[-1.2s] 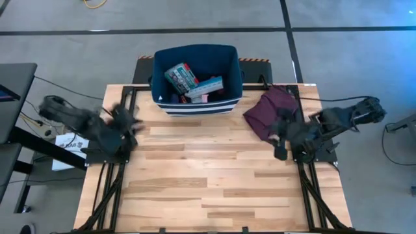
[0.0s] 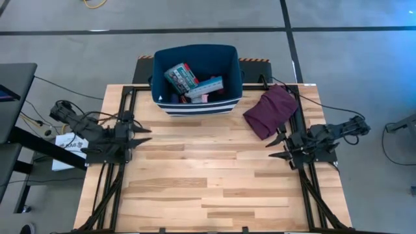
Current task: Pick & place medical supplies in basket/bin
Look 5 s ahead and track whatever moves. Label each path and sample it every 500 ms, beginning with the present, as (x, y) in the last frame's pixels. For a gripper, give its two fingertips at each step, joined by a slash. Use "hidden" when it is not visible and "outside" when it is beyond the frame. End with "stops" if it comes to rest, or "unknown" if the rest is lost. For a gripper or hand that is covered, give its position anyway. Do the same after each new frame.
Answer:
robot's left gripper: (153, 132)/(153, 138) (160, 143)/(159, 148) (161, 143)/(162, 149) (159, 143)/(159, 149) (162, 140)/(161, 145) stops

